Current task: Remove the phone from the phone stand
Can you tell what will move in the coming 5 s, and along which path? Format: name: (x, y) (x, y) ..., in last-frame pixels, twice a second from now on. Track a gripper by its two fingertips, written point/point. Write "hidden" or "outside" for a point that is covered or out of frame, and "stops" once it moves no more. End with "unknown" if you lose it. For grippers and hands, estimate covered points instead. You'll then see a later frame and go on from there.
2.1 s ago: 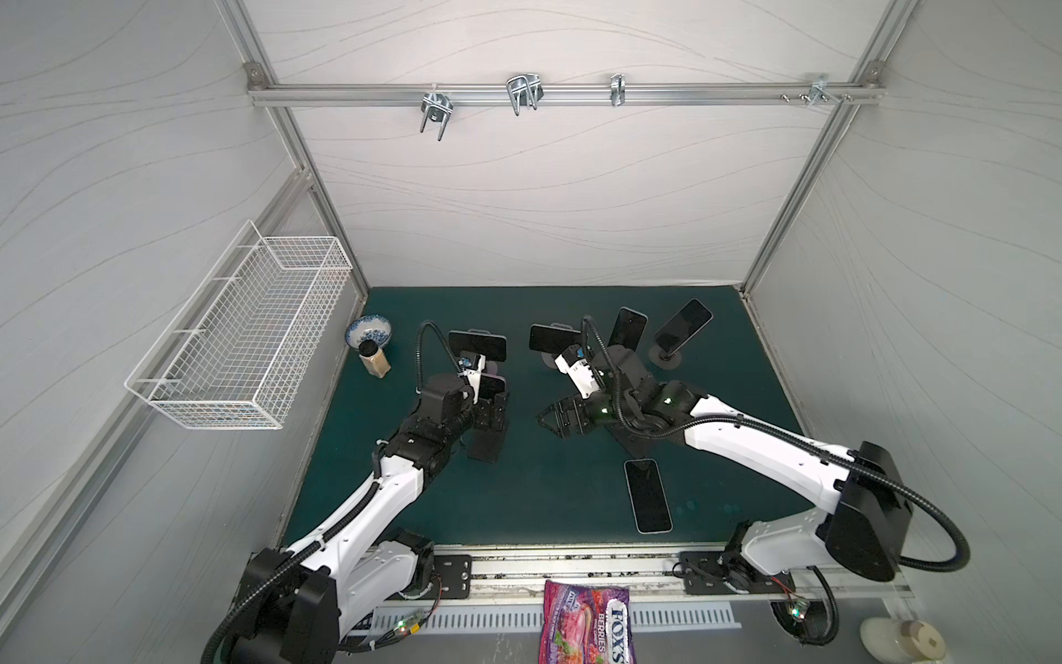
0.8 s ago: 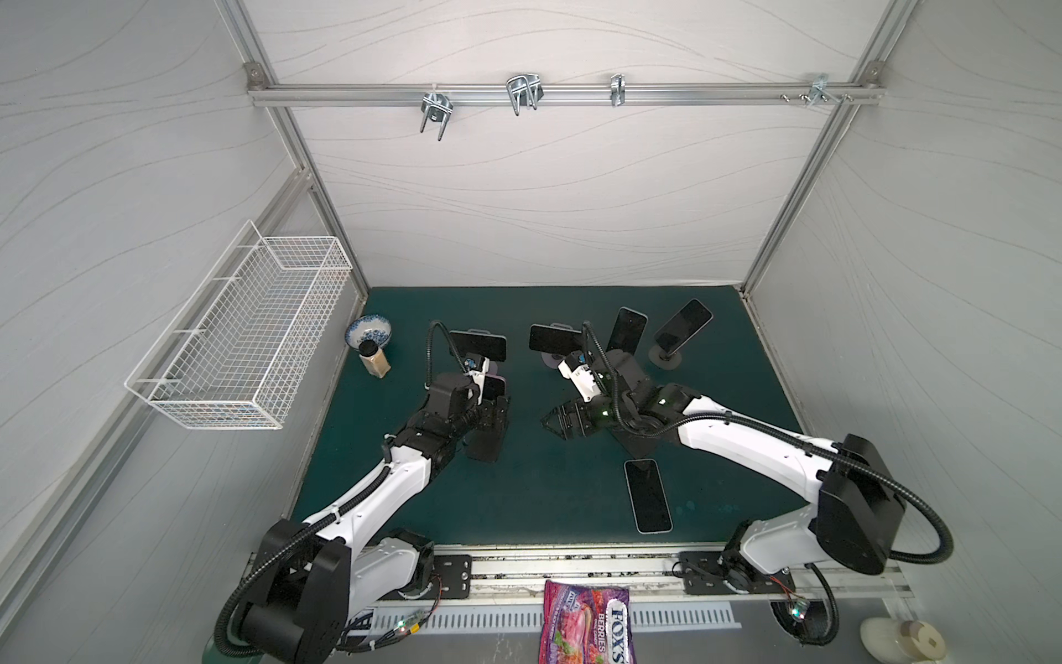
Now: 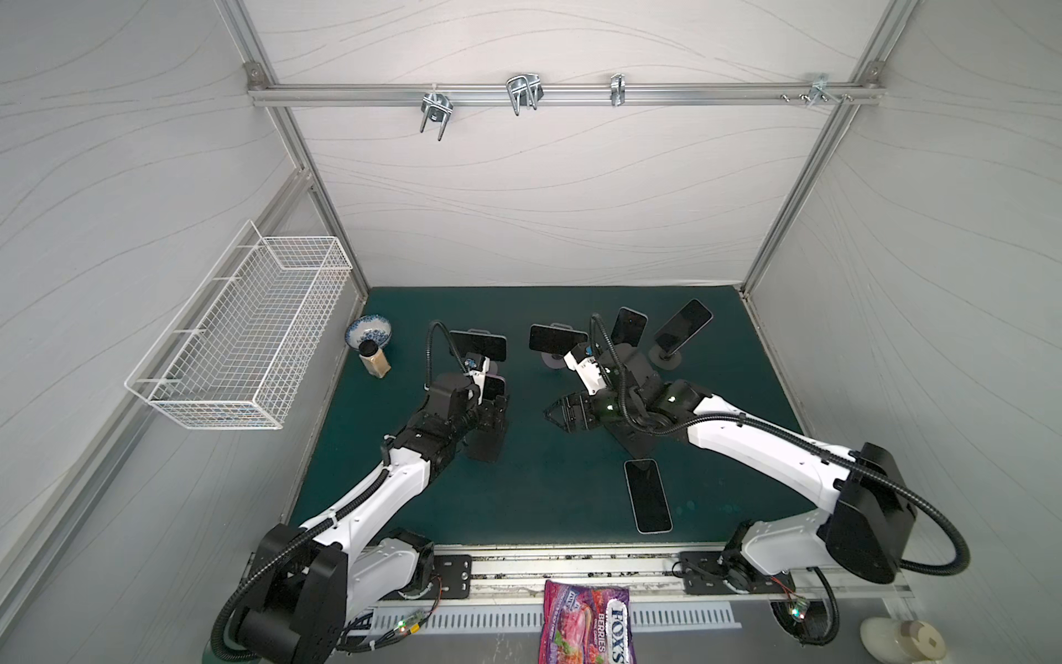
right gripper: (544, 412)/(554, 423) (554, 417)/(564, 428) (549, 422)/(559, 434) (546, 425)/(556, 436) (546, 427)/(556, 438) (544, 427)/(554, 438) (546, 427)/(556, 439) (549, 430)/(559, 442) (552, 427)/(562, 439) (561, 408)/(571, 422) (574, 402)/(584, 417)

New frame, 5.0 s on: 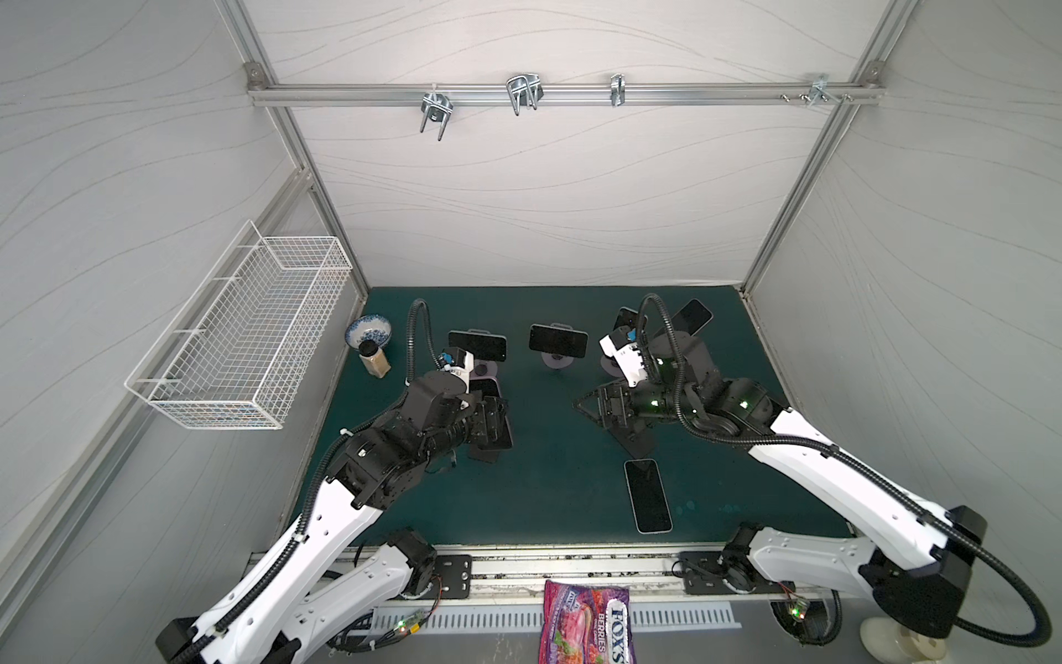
black smartphone with light rim: (489, 413) (519, 432) (550, 439) (565, 461) (575, 487) (579, 491) (584, 495) (592, 497) (605, 500) stops
left gripper: (473, 427)/(508, 423) (501, 438)/(536, 437) (532, 442)/(568, 440) (547, 459)/(584, 456) (556, 478)/(593, 477) (561, 481)/(597, 479) (565, 484)/(602, 482) (574, 485)/(610, 484) (585, 486)/(621, 485) stops
right gripper: (574, 402)/(584, 417) (602, 420)/(611, 433) (616, 414)/(625, 428) (622, 412)/(630, 425) (632, 426)/(640, 439) (643, 448)/(651, 461) (654, 470)/(662, 483) (660, 480)/(669, 494) stops

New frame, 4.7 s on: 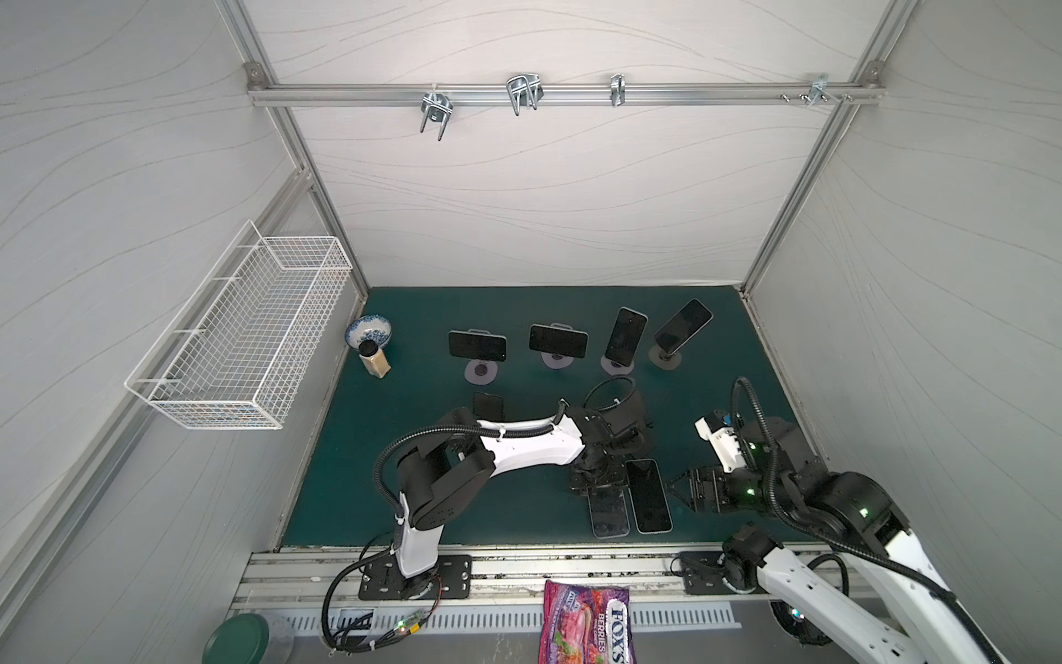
left gripper: (587, 486)/(624, 485) (589, 490)/(626, 488) (591, 490)/(629, 488) (591, 490)/(629, 488) (591, 489)/(629, 487) (588, 486)/(632, 482) (586, 485)/(634, 480) (575, 487)/(623, 482) (566, 484)/(614, 479) (551, 470)/(597, 466) (532, 453)/(576, 449)
right gripper: (667, 483)/(675, 496) (669, 481)/(677, 495) (669, 478)/(677, 491) (669, 474)/(678, 488) (670, 470)/(679, 483) (670, 468)/(679, 481) (670, 468)/(679, 481) (672, 468)/(680, 481) (672, 468)/(680, 481) (667, 446)/(675, 459) (659, 415)/(668, 429)

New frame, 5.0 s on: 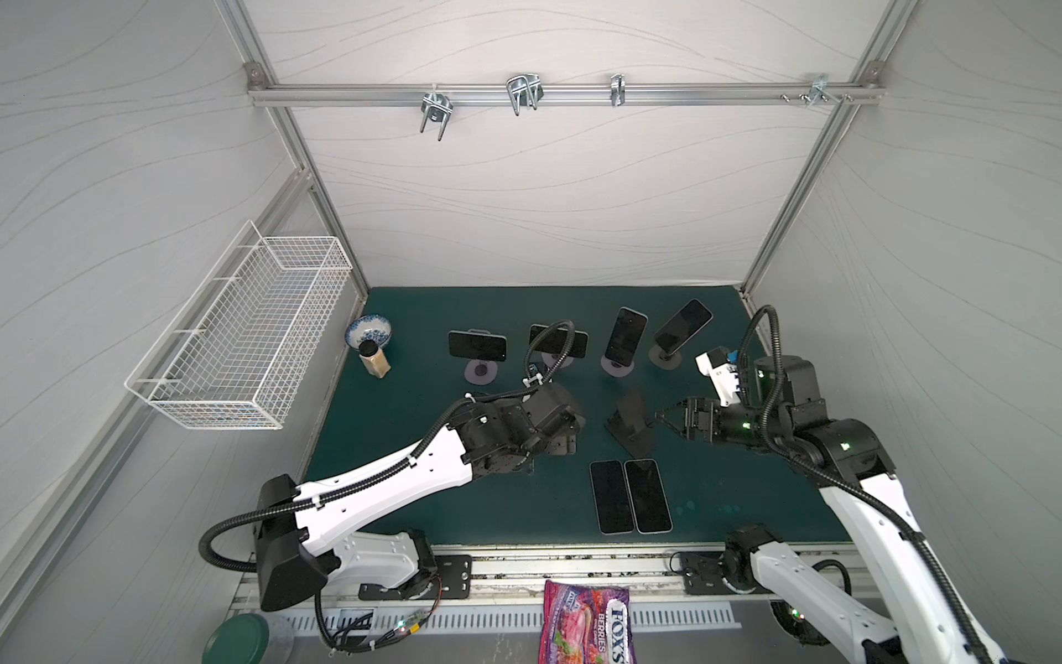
left gripper: (531, 452)/(574, 448) (499, 415)/(534, 409) (476, 379)/(498, 364) (479, 358)/(483, 330) (469, 350)/(468, 324) (455, 348)/(454, 324) (450, 352)/(453, 330) stops
right gripper: (659, 413)/(667, 427) (630, 393)/(638, 406) (604, 373)/(612, 386) (590, 360)/(598, 372) (570, 351)/(578, 363) (544, 343)/(553, 355) (523, 340)/(532, 351) (512, 340)/(520, 350) (506, 339)/(514, 350) (500, 335)/(509, 345) (499, 334)/(508, 344)

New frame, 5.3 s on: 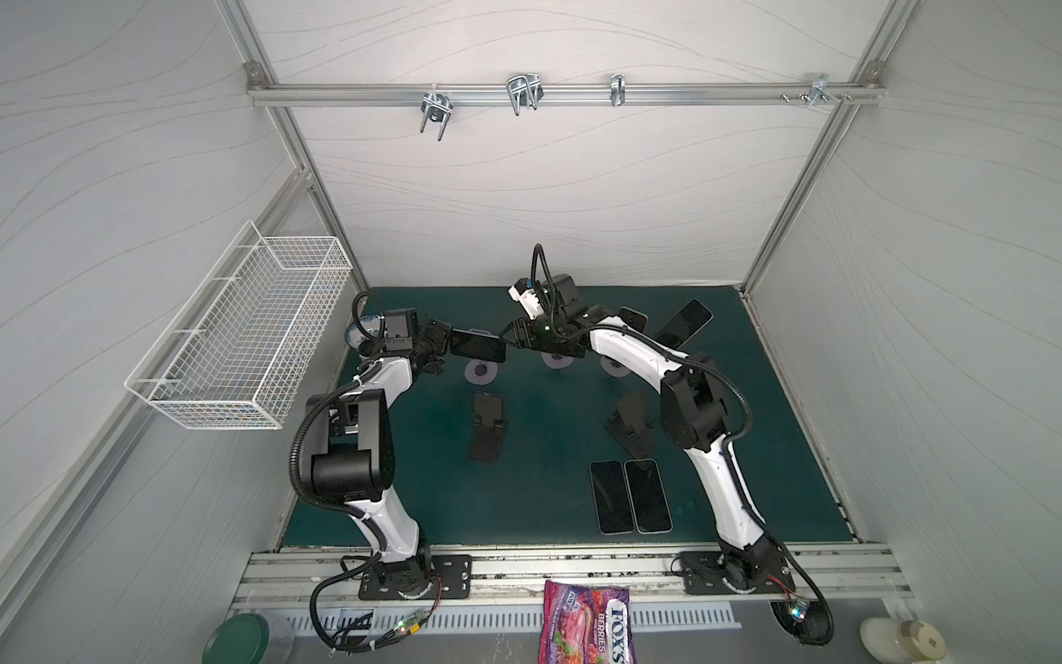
left gripper: (445, 355)/(451, 329) (448, 355)/(453, 329) (451, 355)/(456, 329) (455, 355)/(459, 329) (458, 355)/(461, 330) (459, 355)/(463, 330) (460, 355)/(463, 330) (460, 354)/(463, 329) (458, 349)/(461, 324) (456, 344)/(460, 317) (456, 336)/(462, 310)
right gripper: (499, 334)/(508, 344) (499, 335)/(508, 345) (499, 335)/(508, 345) (501, 335)/(509, 345) (504, 335)/(512, 345) (507, 335)/(515, 345) (510, 334)/(519, 344) (512, 332)/(521, 342) (513, 325)/(521, 335) (513, 317)/(521, 327) (529, 302)/(537, 313)

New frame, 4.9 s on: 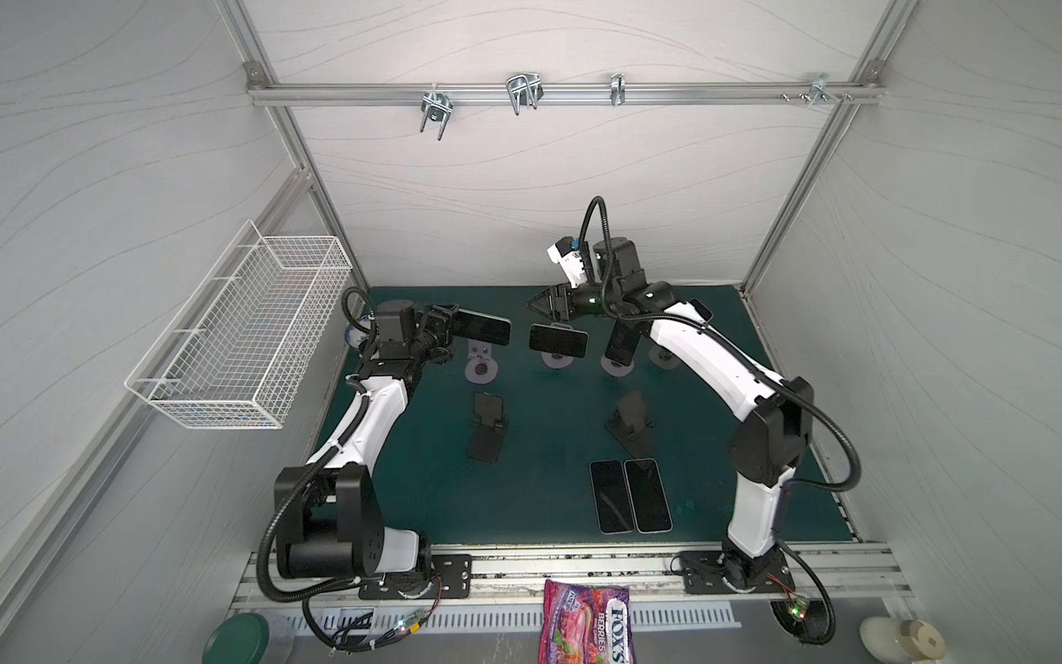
black smartphone: (481, 327) (483, 337) (484, 347) (484, 356) (487, 363) (488, 368) (487, 374) (490, 385) (503, 414) (515, 431) (516, 435)
left gripper: (456, 335)/(461, 309) (457, 344)/(463, 317) (457, 354)/(465, 326) (455, 361)/(465, 333) (458, 366)/(469, 338) (457, 370)/(471, 343) (456, 373)/(471, 346) (459, 382)/(476, 357) (475, 407)/(496, 387) (489, 423)/(515, 406) (491, 425)/(518, 410)
right gripper: (528, 300)/(536, 312) (536, 310)/(545, 322) (537, 317)/(545, 328) (536, 324)/(544, 336) (540, 327)/(549, 338) (544, 330)/(552, 343) (547, 334)/(555, 347) (552, 343)/(560, 356) (569, 366)/(578, 379) (586, 386)/(596, 400) (591, 390)/(601, 403)

